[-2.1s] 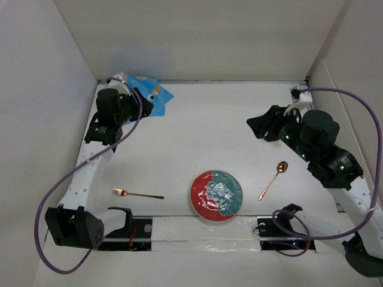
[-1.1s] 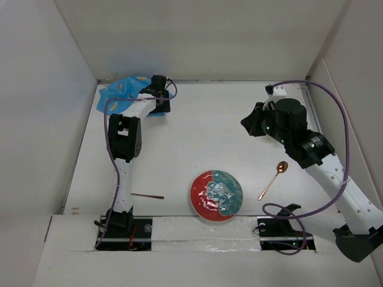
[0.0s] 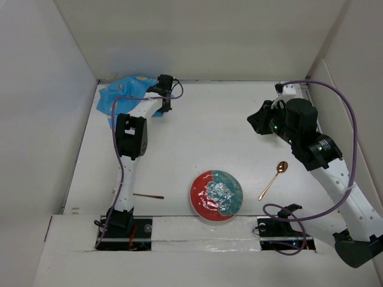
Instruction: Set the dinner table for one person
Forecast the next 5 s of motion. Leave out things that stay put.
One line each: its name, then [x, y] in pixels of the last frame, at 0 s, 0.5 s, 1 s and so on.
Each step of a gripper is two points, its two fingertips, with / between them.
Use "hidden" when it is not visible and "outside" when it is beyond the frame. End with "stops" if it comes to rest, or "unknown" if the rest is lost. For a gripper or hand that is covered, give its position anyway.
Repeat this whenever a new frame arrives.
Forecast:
blue patterned placemat: [133, 100] [147, 106] [156, 116] [156, 116] [156, 116] [156, 116] [156, 116] [157, 118] [179, 132] [184, 133] [184, 133]
robot's left gripper: [163, 111]/[163, 111] [165, 72]/[165, 72] [128, 69]/[128, 69] [148, 134]/[155, 132] [122, 139]/[126, 134] [113, 131]/[117, 124] [124, 127]/[129, 121] [123, 132]/[128, 126] [131, 137]/[136, 133] [136, 150]/[142, 147] [135, 160]/[143, 156]
robot's right gripper: [247, 117]/[248, 117] [239, 117]/[239, 117] [216, 125]/[218, 125] [218, 133]/[218, 133] [212, 140]/[212, 140] [174, 135]/[174, 135] [155, 133]/[169, 128] [174, 126]/[174, 126] [216, 112]/[228, 112] [223, 131]/[225, 131] [216, 149]/[224, 148]

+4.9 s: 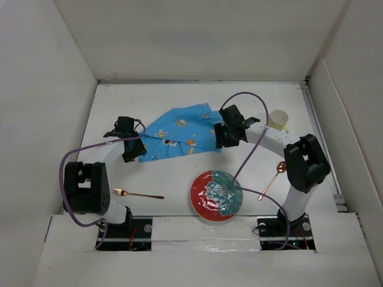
blue patterned placemat: [184, 133] [184, 133] [184, 133] [184, 132] [191, 120] [189, 95] [193, 113] [195, 126] [195, 131] stops
robot's left gripper: [135, 158]/[143, 155] [134, 161]/[143, 158] [138, 159]/[142, 158] [140, 157]/[141, 157] [130, 100]/[131, 99] [114, 64]/[115, 63] [131, 141]/[132, 140] [135, 151]/[136, 151] [131, 157]/[139, 153] [136, 137]/[137, 136] [138, 128]/[141, 126]
robot's right gripper: [217, 147]/[225, 146] [213, 150]/[221, 149] [218, 150]/[218, 150] [217, 140]/[217, 140] [227, 94]/[227, 94] [254, 50]/[254, 50] [246, 136]/[246, 136] [250, 152]/[250, 152] [248, 152]/[256, 156] [239, 177]/[248, 180] [230, 189]/[231, 190]

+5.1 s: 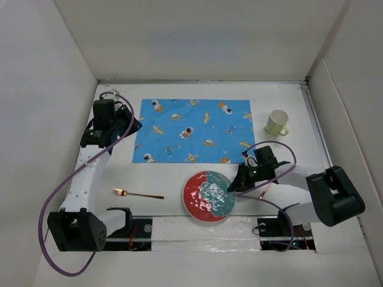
red and teal plate: [209, 196] [195, 146] [191, 116] [193, 124] stops
pale green mug: [277, 123] [277, 123] [277, 123] [277, 123] [277, 123] [277, 122] [277, 121] [247, 94] [240, 105] stops
robot's left gripper: [138, 125]/[141, 124] [141, 117]/[144, 116] [149, 127]/[152, 126] [150, 127]/[153, 126] [152, 130]/[152, 130] [153, 131]/[154, 130] [153, 130]/[154, 130] [152, 131]/[155, 130] [152, 129]/[155, 128] [153, 129]/[155, 128] [156, 129]/[158, 128]
robot's right gripper: [229, 190]/[229, 190] [219, 152]/[219, 152] [209, 119]/[209, 119] [207, 127]/[213, 132] [251, 103]/[251, 103] [287, 112]/[295, 117] [289, 120]/[289, 120] [260, 90]/[260, 90] [247, 101]/[250, 102] [269, 108]/[269, 108] [273, 164]/[278, 169]

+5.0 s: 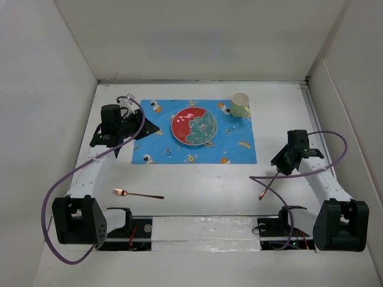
copper spoon: [274, 180] [274, 180] [274, 178] [272, 168] [257, 152] [226, 134] stops
robot's left gripper: [156, 129]/[158, 128] [156, 129]/[158, 128] [154, 128]/[156, 127] [152, 128]/[155, 127] [151, 130]/[153, 129] [150, 132]/[153, 131] [143, 138]/[147, 136] [135, 159]/[136, 158] [117, 125]/[120, 121] [109, 118]/[114, 112] [117, 123]/[123, 118]
robot's right gripper: [273, 165]/[278, 169] [273, 170]/[278, 175] [274, 174]/[275, 176] [277, 168]/[277, 168] [263, 144]/[263, 144] [223, 123]/[223, 123] [226, 126]/[226, 126] [218, 124]/[220, 124] [175, 161]/[179, 158] [138, 197]/[144, 187] [129, 192]/[130, 192]

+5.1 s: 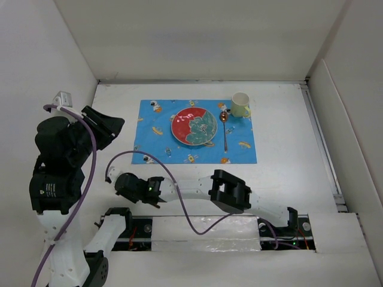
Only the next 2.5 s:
copper fork: hidden [153, 156] [165, 127] [163, 135] stops
robot's left gripper: [117, 123]/[123, 118] [125, 132]/[130, 128] [129, 137]/[134, 133] [130, 139]/[134, 135] [129, 138]/[134, 133] [127, 111]/[142, 97]
robot's right gripper: [130, 191]/[130, 191] [152, 133]/[152, 133] [164, 120]/[164, 120] [164, 128]/[164, 128] [158, 121]/[166, 122] [220, 77]/[239, 80]

